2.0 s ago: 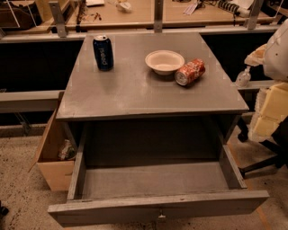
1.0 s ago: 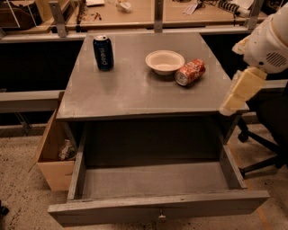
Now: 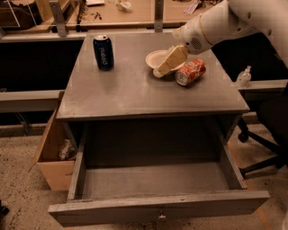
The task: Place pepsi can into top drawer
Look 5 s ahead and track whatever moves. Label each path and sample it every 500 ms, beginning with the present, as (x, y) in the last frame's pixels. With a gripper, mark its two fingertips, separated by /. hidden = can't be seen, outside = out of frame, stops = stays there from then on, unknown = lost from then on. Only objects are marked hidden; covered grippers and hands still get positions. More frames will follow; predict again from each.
blue pepsi can: (104, 53) (104, 53) (104, 53) (104, 53) (104, 53) (104, 53) (104, 53) (105, 52) (108, 49) (109, 52) (111, 55)
robot gripper with yellow padded fingers: (157, 75)/(157, 70) (143, 68)/(144, 63) (130, 61)/(130, 57) (118, 58)/(119, 52) (107, 60)/(110, 50) (98, 62)/(101, 48) (89, 61)/(95, 45) (91, 55)/(95, 47) (96, 50)/(99, 43) (97, 53)/(100, 45) (97, 56)/(100, 48)

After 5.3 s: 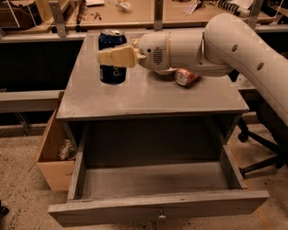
blue pepsi can: (112, 57) (107, 70) (102, 84) (105, 113) (114, 136) (117, 148) (121, 154) (126, 159) (132, 162) (136, 163) (136, 164)
robot gripper with yellow padded fingers: (98, 57)/(101, 49) (92, 73)/(96, 62) (86, 88)/(91, 75) (89, 118)/(93, 101) (99, 141)/(103, 123) (103, 154)/(106, 135) (107, 161)/(109, 142) (114, 168)/(115, 148) (121, 171)/(122, 151) (126, 172)/(127, 152) (126, 172)/(127, 153)

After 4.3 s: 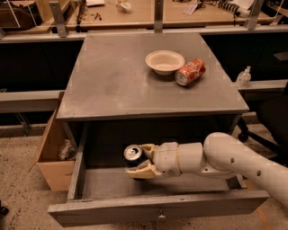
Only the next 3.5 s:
robot gripper with yellow padded fingers: (126, 172)/(127, 152) (126, 172)/(127, 153) (126, 172)/(128, 153) (125, 177)/(130, 150) (128, 181)/(139, 142) (133, 180)/(146, 137) (136, 168)/(147, 144) (149, 163)/(153, 153)

